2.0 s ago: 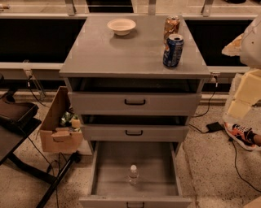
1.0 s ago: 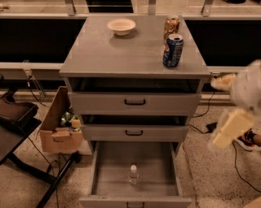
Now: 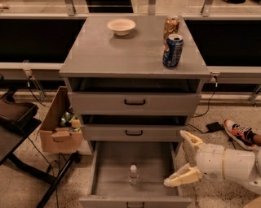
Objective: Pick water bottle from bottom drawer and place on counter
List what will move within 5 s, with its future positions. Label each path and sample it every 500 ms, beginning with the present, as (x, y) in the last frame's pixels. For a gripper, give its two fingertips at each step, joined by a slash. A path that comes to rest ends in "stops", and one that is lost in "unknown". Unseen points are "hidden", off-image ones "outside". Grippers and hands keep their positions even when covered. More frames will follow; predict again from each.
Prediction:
robot gripper: (166, 183)/(181, 132) (162, 175)/(182, 129) (158, 176)/(177, 132) (150, 178)/(170, 137) (136, 178)/(158, 143) (127, 181)/(148, 150) (122, 184)/(140, 156) (121, 182)/(136, 160) (121, 180)/(132, 164) (121, 179)/(130, 167) (122, 177)/(130, 168)

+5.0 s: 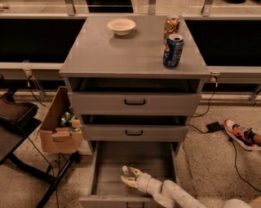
clear plastic water bottle: (129, 175) (130, 174) (135, 173) (147, 164) (159, 149) (159, 140) (157, 117) (146, 74) (139, 33) (131, 15) (112, 15)
robot gripper: (122, 177)/(130, 168) (123, 176)/(132, 166) (129, 174)/(139, 162) (141, 165)/(154, 154) (153, 149)/(168, 138) (152, 140)/(168, 129) (149, 117)/(166, 105) (137, 71)/(155, 61) (128, 28)/(147, 20) (121, 7)/(138, 3) (102, 7)/(116, 4)

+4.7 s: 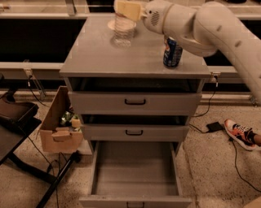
clear plastic water bottle: (125, 13) (105, 17) (97, 24) (97, 32) (99, 34) (99, 34) (99, 33) (96, 33) (96, 34) (98, 34) (98, 34)
robot gripper: (115, 5)/(130, 1) (95, 9)/(109, 5) (87, 17)/(100, 13) (88, 27)/(100, 22) (91, 30)/(102, 25) (90, 32)/(102, 25) (90, 34)/(103, 25) (88, 37)/(107, 22) (89, 36)/(114, 18) (94, 30)/(119, 12) (101, 19)/(126, 1)

